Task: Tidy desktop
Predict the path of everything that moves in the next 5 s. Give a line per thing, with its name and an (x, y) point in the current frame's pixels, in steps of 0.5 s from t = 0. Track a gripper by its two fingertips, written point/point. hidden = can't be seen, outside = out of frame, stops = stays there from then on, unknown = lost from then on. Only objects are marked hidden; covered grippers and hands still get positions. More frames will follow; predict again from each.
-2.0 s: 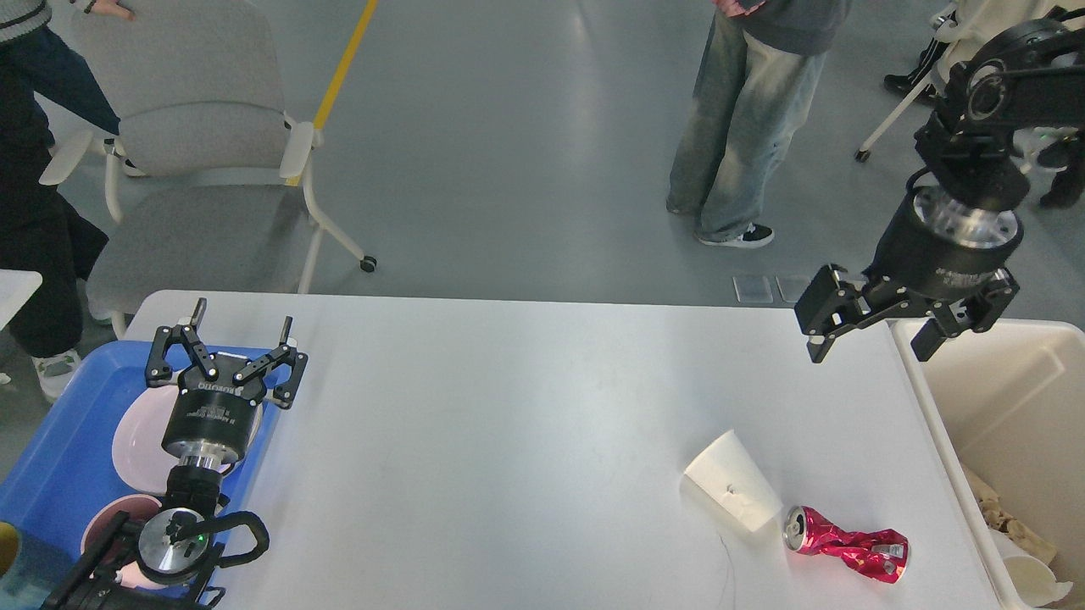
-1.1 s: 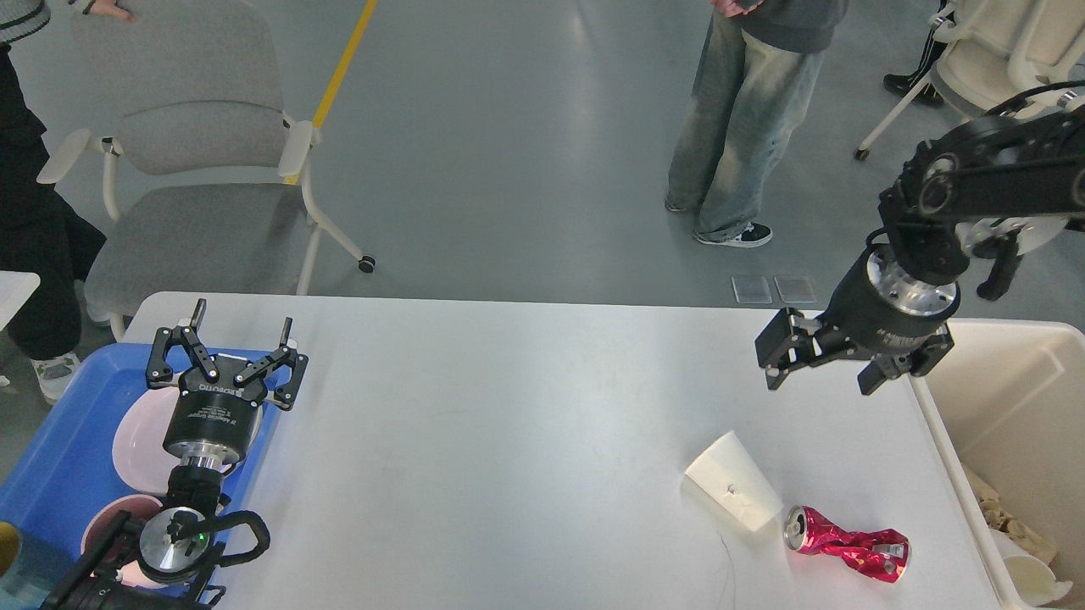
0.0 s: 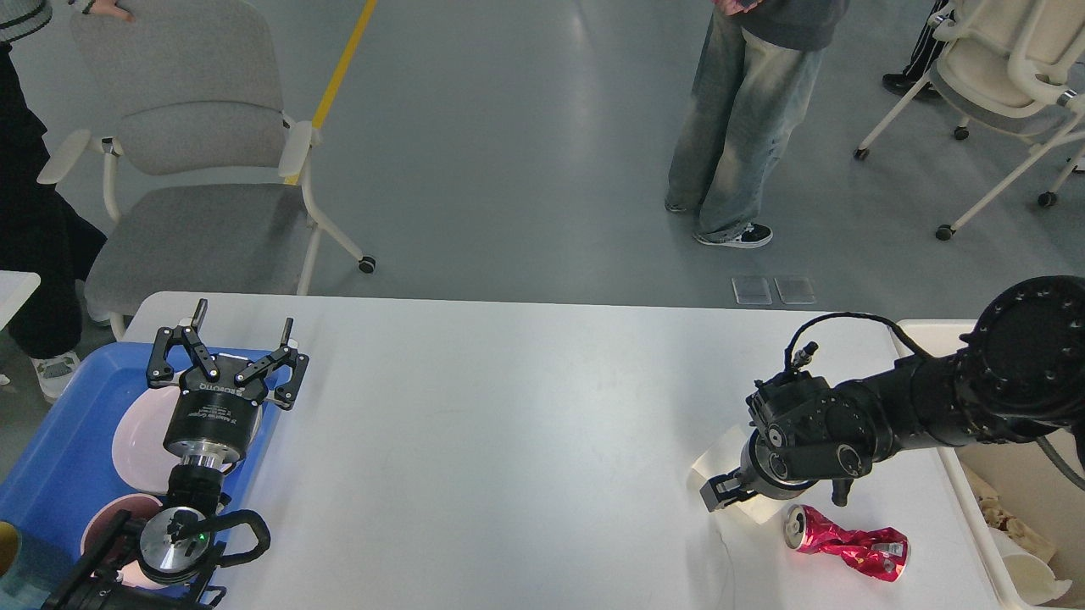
white paper cup: (737, 480) (736, 477) (740, 468) (805, 421) (895, 371) hidden hidden hidden (1004, 503) (986, 491) (973, 483)
robot's right gripper: (722, 499)/(781, 477) (718, 492)/(770, 476) (733, 478)/(733, 478) (769, 427)/(769, 427) (871, 361)/(871, 361) (1083, 346)/(1083, 346) outside (1044, 494)/outside (1038, 489)/outside (1061, 463)/outside (902, 379)/(1000, 387)

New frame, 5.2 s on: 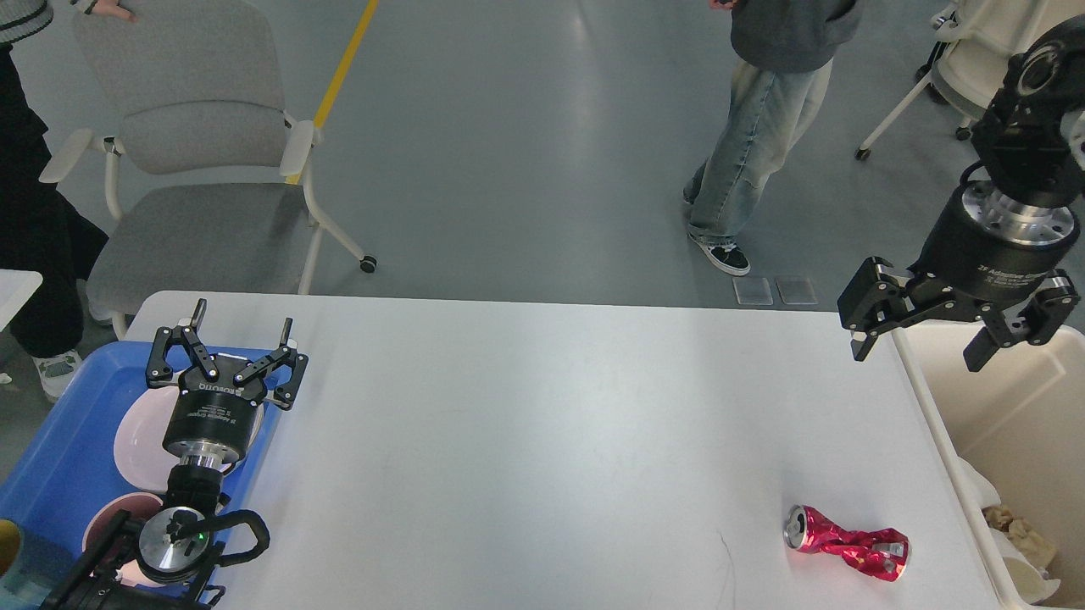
crushed red can: (846, 542) (846, 542) (846, 542) (846, 542) (846, 542) (846, 542) (858, 555) (888, 502) (930, 411) (1017, 364) (1045, 409)
robot's right gripper: (855, 355)/(959, 363) (865, 349)/(981, 367) (846, 443)/(928, 485) (845, 445)/(879, 510) (849, 491)/(883, 565) (837, 530)/(852, 570) (847, 555)/(847, 555) (854, 510)/(854, 510) (897, 398)/(897, 398) (1028, 350)/(1028, 350) outside

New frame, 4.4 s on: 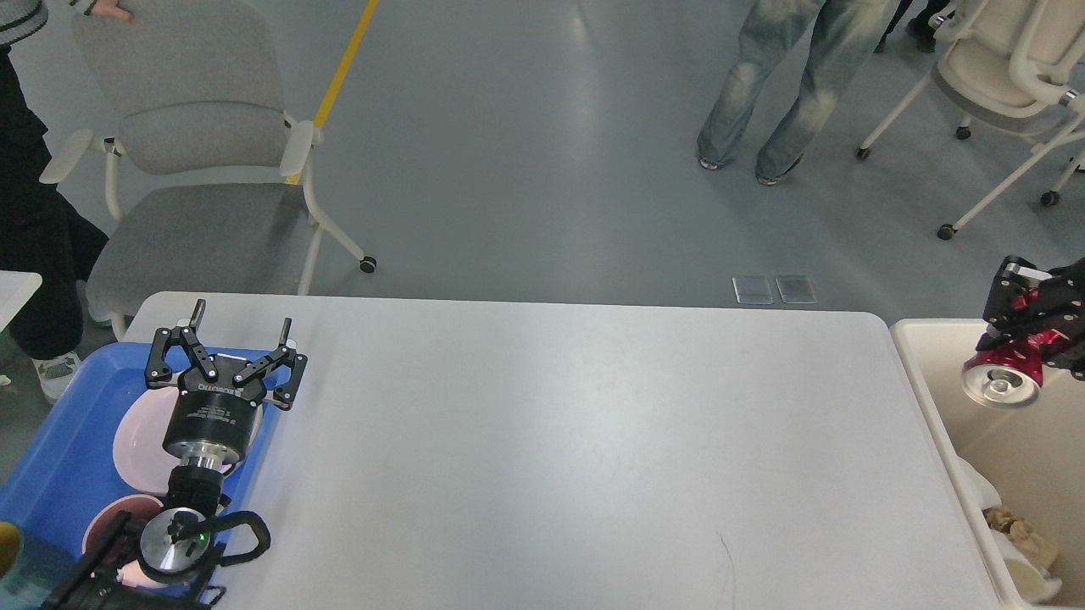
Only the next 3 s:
crushed red can: (1012, 356) (1039, 401) (1067, 445) (1005, 521) (995, 517) stops
robot's right gripper: (976, 352)/(976, 352) outside (1050, 487)/(1069, 501) (1043, 468)/outside (1039, 318)/(1044, 385) (905, 223)/(866, 282) (891, 273)/(826, 309)

